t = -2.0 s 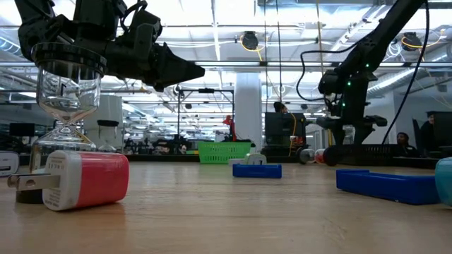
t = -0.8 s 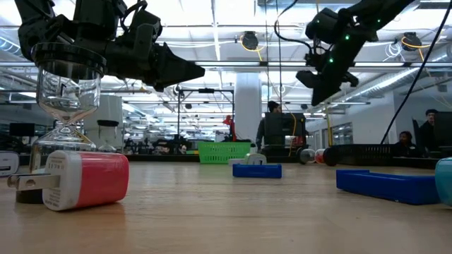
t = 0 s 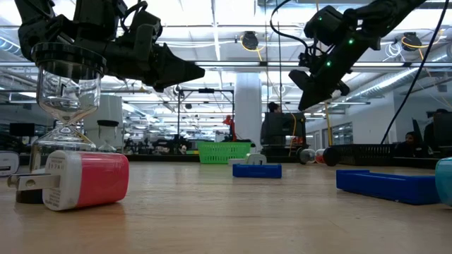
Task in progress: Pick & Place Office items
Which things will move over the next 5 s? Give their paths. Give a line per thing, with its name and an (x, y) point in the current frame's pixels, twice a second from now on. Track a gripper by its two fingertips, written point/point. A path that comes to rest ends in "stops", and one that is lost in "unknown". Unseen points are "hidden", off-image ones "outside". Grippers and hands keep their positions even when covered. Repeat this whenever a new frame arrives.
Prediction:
robot's right gripper: (299, 109)/(299, 109) (300, 117)/(300, 117) (298, 114)/(298, 114) (304, 113)/(304, 113) (309, 110)/(310, 110) (315, 119)/(316, 119) (312, 122)/(315, 124) (293, 126)/(300, 131) (283, 119)/(290, 127) (269, 114)/(276, 122) (267, 121)/(276, 130)

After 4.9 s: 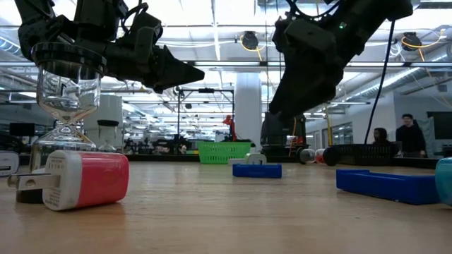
robot's right gripper: (271, 112)/(280, 122) (270, 156)/(276, 158) (269, 174)/(273, 173) (273, 175)/(275, 174) (287, 134)/(290, 141) (379, 76)/(379, 80) outside outside outside outside outside

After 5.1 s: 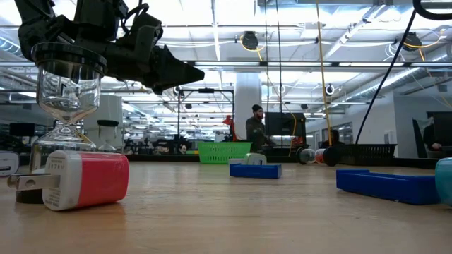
hourglass with orange sand: hidden hidden hidden (405, 37) (356, 92) (300, 117) (287, 127) (284, 128) (283, 129) (285, 134) (287, 140)
robot's right gripper: outside outside outside outside (353, 85)/(362, 95) (300, 116)/(305, 118) (297, 127)/(298, 128) (294, 128)/(294, 129) (293, 128)/(293, 129) (294, 133)/(294, 134) (295, 139)/(295, 140)

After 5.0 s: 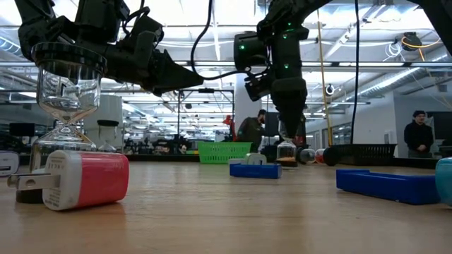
robot's right gripper: (295, 139)/(295, 140) (290, 140)/(291, 140) (289, 140)/(290, 140) (287, 140)/(288, 140) (286, 125)/(289, 126) (287, 94)/(292, 94) (297, 99)/(298, 99) (288, 70)/(288, 71) (293, 81)/(294, 82) (293, 98)/(301, 103) (279, 103)/(292, 109)

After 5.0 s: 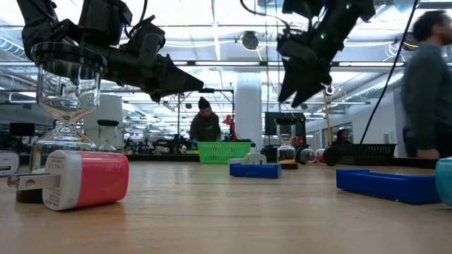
hourglass with orange sand: (286, 144) (286, 144) (286, 144) (286, 144) (282, 144) (278, 144) (276, 144) (276, 144) (276, 144) (276, 140) (277, 117)
robot's right gripper: (279, 103)/(292, 109) (280, 118)/(289, 121) (280, 124)/(286, 128) (283, 131)/(288, 133) (282, 130)/(285, 131) (283, 130)/(285, 131) (281, 130)/(287, 132) (270, 126)/(280, 130) (263, 131)/(270, 134) (264, 130)/(270, 132) (266, 101)/(274, 105)

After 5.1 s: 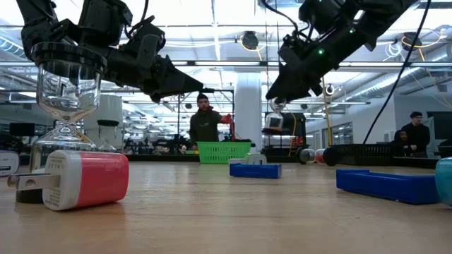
hourglass with orange sand: (277, 111) (257, 104) (237, 121) (235, 135) (237, 139) (239, 143) stops
robot's left gripper: (203, 86)/(203, 86) (200, 94)/(200, 93) (184, 89)/(184, 89) (182, 89)/(182, 89) (182, 89)/(182, 89) (182, 89)/(182, 89) (182, 89)/(182, 89) (182, 89)/(182, 89) (182, 89)/(183, 89) (183, 88)/(183, 88) (188, 79)/(188, 79)
robot's right gripper: (266, 98)/(274, 103) (251, 80)/(260, 85) (227, 115)/(235, 118) (229, 126)/(237, 128) (229, 133)/(237, 134) (230, 135)/(239, 136) (231, 135)/(239, 136) (231, 136)/(240, 137) (226, 126)/(239, 127) (235, 93)/(244, 95) (285, 94)/(285, 94)

